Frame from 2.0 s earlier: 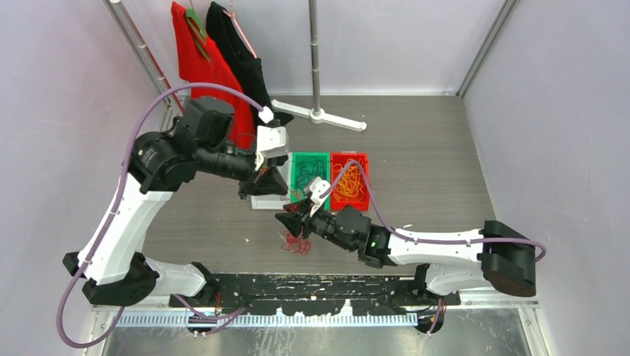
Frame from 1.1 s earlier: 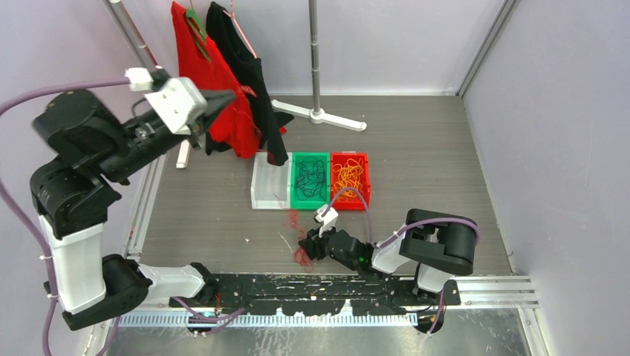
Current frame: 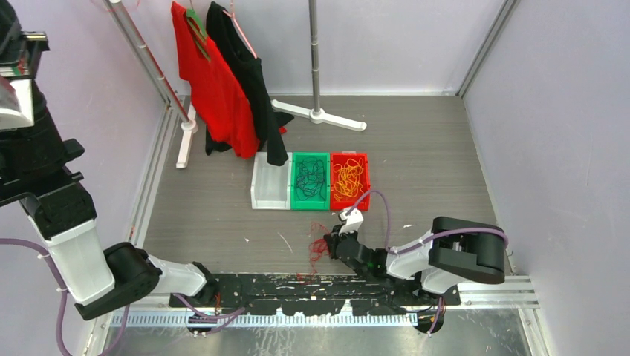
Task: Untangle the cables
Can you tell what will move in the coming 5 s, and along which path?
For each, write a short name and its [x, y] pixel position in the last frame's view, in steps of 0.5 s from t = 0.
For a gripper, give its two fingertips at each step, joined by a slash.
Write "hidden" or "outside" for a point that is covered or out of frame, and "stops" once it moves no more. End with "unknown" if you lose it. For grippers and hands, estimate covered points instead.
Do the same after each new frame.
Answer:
red cable: hidden [186, 87] [256, 157] [277, 188] [271, 182] [270, 176] [276, 189] [275, 191] hidden hidden hidden
long red cable: [318, 247] [321, 245] [325, 243] [330, 243] [333, 244] [334, 244] [334, 244] [330, 244] [320, 245] [310, 246] [310, 243]
robot's left gripper: outside [178, 42]/[179, 43] [264, 121]/[264, 121] [275, 141]/[276, 142] [268, 130]/[268, 131] [268, 123]/[268, 124] [272, 171]/[272, 171] [270, 168]/[275, 187] [295, 189]/[295, 218] [303, 216]/[301, 236] [297, 219]/[296, 240]
robot's right gripper: [326, 235]/[326, 235] [323, 234]/[328, 233] [328, 228]/[331, 227] [334, 229]/[336, 228] [337, 229]/[339, 229] [338, 230]/[339, 229] [338, 230]/[340, 230] [338, 231]/[339, 230] [329, 229]/[331, 228] [305, 230]/[306, 229] [306, 227]/[307, 226]

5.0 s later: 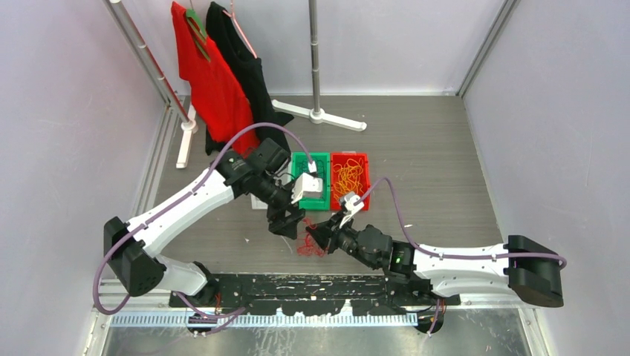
long red cable: [310, 243] [309, 245] [304, 246] [299, 221] [298, 226] [294, 232] [286, 231] [290, 227] [299, 223] [297, 230] [299, 231]
red cable: [310, 248] [308, 251] [302, 251] [299, 228] [299, 235] [296, 239] [287, 237] [291, 233] [301, 229] [298, 239] [300, 239]
robot's left gripper: [298, 216]/[297, 237] [300, 213]/[299, 228] [301, 218]/[299, 231] [295, 205]/[295, 206] [291, 203]/[292, 203] [289, 213]/[289, 213] [281, 214]/[281, 215] [288, 207]/[288, 208] [294, 210]/[294, 210] [295, 208]/[295, 209] [296, 205]/[296, 205]
robot's right gripper: [306, 227]/[307, 227] [303, 231]/[304, 230] [298, 230]/[299, 229] [302, 231]/[308, 227] [308, 218]/[322, 207] [290, 213]/[303, 202] [281, 213]/[293, 202] [283, 210]/[291, 203] [297, 211]/[309, 203] [290, 212]/[302, 202] [298, 215]/[310, 204]

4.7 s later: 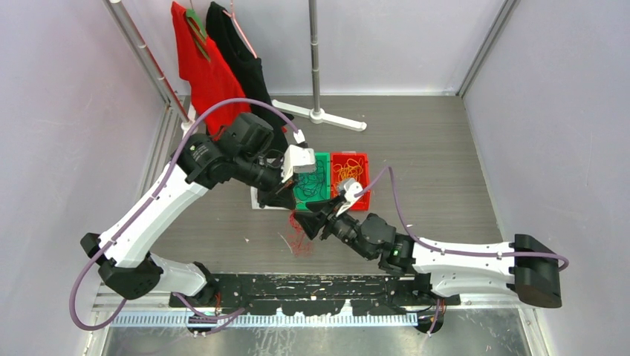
long red cable: [299, 234] [299, 227] [294, 230] [283, 230] [288, 230] [291, 231] [292, 233] [292, 234] [289, 226] [285, 216] [280, 195]
red cable: [300, 243] [300, 235] [295, 236] [282, 238] [289, 237] [293, 239] [294, 241] [294, 243] stops
robot's left gripper: [296, 206]/[296, 206] [295, 205]/[295, 205] [294, 211]/[294, 212] [296, 211]/[296, 211] [296, 194]/[296, 194] [287, 197]/[287, 198] [287, 198]/[287, 199] [288, 203]/[288, 204] [289, 204]/[289, 205] [287, 180]/[287, 181] [262, 126]/[262, 127]
robot's right gripper: [294, 212]/[305, 203] [297, 215]/[308, 204] [292, 209]/[304, 199] [276, 213]/[290, 202] [285, 222]/[293, 215] [306, 215]/[319, 205] [295, 214]/[310, 199] [285, 217]/[301, 199] [272, 204]/[288, 189] [279, 226]/[289, 217] [289, 228]/[297, 223]

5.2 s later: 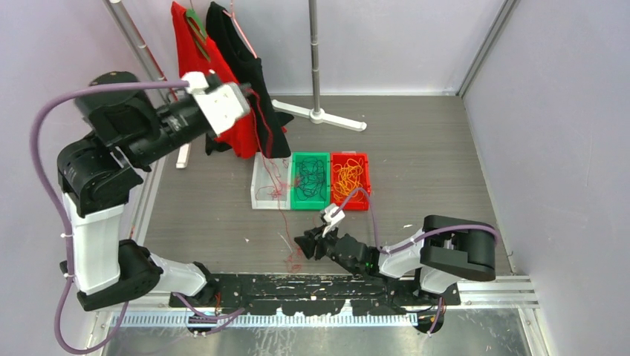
long red cable: [277, 177] [240, 148] [251, 143] [260, 181] [264, 185] [247, 174] [215, 167] [198, 175] [208, 174] [218, 173] [234, 167]
red cable: [292, 251] [264, 197] [264, 187] [261, 203] [263, 209] [258, 200] [250, 213] [231, 248] [233, 262] [235, 276] [239, 282]
robot's left gripper: [251, 87]/[252, 88] [193, 21]/[195, 22] [217, 48]/[218, 50] [246, 123]/[247, 124] [258, 135]/[258, 136] [229, 110]/[230, 112] [171, 88]/[172, 90] [153, 81]/[154, 83] [168, 86]/[169, 87] [173, 70]/[175, 72] [206, 64]/[207, 65]
robot's right gripper: [295, 238]/[304, 232] [304, 246]/[314, 239] [296, 229]/[315, 212] [272, 204]/[292, 176] [246, 209]/[263, 178] [242, 196]/[258, 176] [237, 199]/[251, 182] [233, 211]/[247, 193] [258, 236]/[270, 217] [240, 284]/[247, 263] [249, 275]/[249, 274]

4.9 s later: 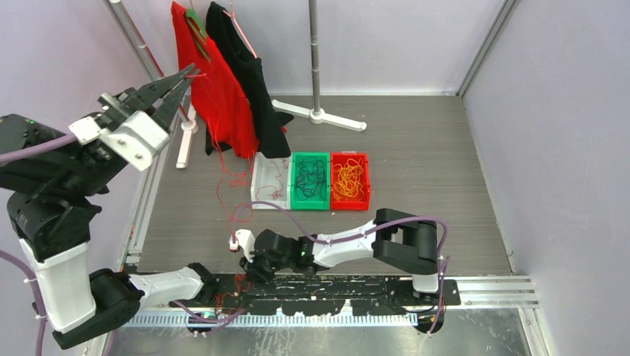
long red cable: [230, 167] [260, 170] [284, 172] [275, 151] [272, 144] [273, 157] [271, 173] [272, 181] stops
red cable: [236, 285] [264, 256] [294, 232] [311, 235] [319, 237] [321, 234] [323, 234] [321, 230] [321, 219] [320, 207] [296, 195]
robot's left gripper: [203, 64]/[204, 65] [240, 82]/[240, 83] [271, 105]/[271, 106] [258, 73]/[259, 74] [253, 51]/[253, 52] [261, 82]/[262, 83] [265, 130]/[266, 131] [275, 151]/[275, 152] [275, 172]/[276, 173] [270, 154]/[279, 174] [254, 158]/[264, 186]
robot's right gripper: [247, 278]/[249, 274] [271, 262]/[271, 261] [308, 230]/[309, 230] [332, 236]/[332, 236] [333, 238]/[333, 238] [335, 236]/[335, 236] [335, 237]/[336, 236] [334, 234]/[335, 234] [333, 222]/[333, 222] [330, 211]/[330, 211] [308, 191]/[308, 191]

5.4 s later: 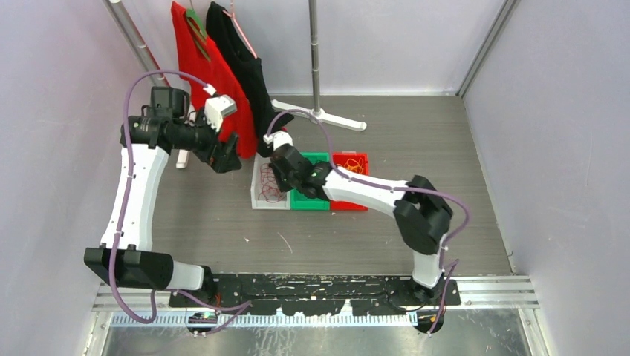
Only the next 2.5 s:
robot's left gripper: [223, 147]/[242, 165] [211, 159]/[231, 173] [206, 170]/[228, 180] [209, 175]/[233, 183] [216, 186]/[240, 189] [215, 180]/[239, 182]
robot's right gripper: [280, 179]/[280, 179] [277, 182]/[277, 182] [272, 182]/[283, 174] [291, 167]/[319, 155] [424, 182]/[452, 195] [419, 176]/[445, 189]

